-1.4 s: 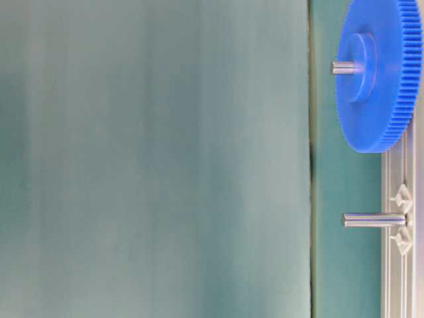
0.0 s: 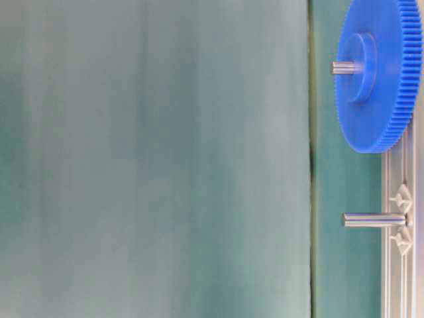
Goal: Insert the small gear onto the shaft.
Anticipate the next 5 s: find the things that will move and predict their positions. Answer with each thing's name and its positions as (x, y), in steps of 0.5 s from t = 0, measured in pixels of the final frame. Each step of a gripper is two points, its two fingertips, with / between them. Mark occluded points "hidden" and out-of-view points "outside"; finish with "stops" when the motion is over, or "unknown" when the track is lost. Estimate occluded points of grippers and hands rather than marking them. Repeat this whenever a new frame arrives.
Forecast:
small blue gear: hidden hidden hidden hidden hidden hidden hidden hidden (423, 232) (372, 229) (315, 227)
black robot gripper: outside outside outside (423, 258)/(419, 232) (423, 256)/(421, 232) (423, 254)/(423, 231) (423, 254)/(423, 233) (423, 257)/(420, 236) (423, 261)/(418, 239) (369, 247)/(359, 230) (308, 230)/(293, 219)

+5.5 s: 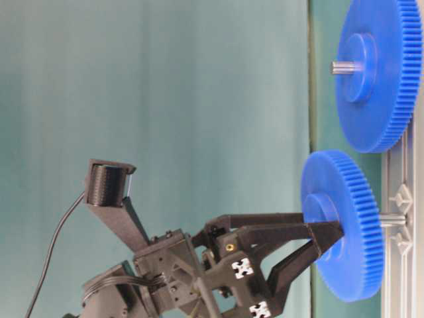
small blue gear: (343, 225) (343, 222) (344, 220) (344, 219) (344, 220) (343, 221) (327, 217) (316, 213) (331, 214) (345, 215) (352, 221)
black robot gripper: (342, 229)/(322, 220) (342, 224)/(322, 215) (341, 220)/(323, 211) (342, 219)/(323, 211) (342, 220)/(323, 212) (340, 220)/(321, 212) (322, 217)/(305, 210) (310, 214)/(295, 208) (325, 211)/(309, 206) (341, 209)/(323, 204) (344, 227)/(322, 221)

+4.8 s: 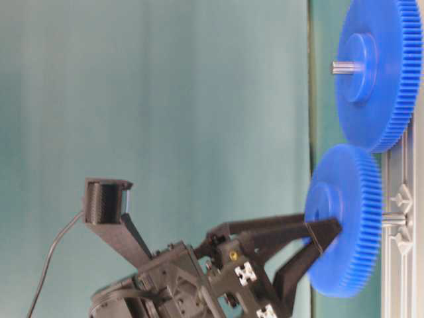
small blue gear: (343, 221) (364, 221) (378, 222) (378, 222) (389, 221) stops
black robot gripper: (340, 225)/(321, 219) (351, 230)/(324, 223) (355, 236)/(324, 227) (347, 242)/(317, 232) (391, 216)/(368, 213) (338, 214)/(322, 212) (253, 265)/(246, 259) (223, 305)/(220, 296) outside outside outside

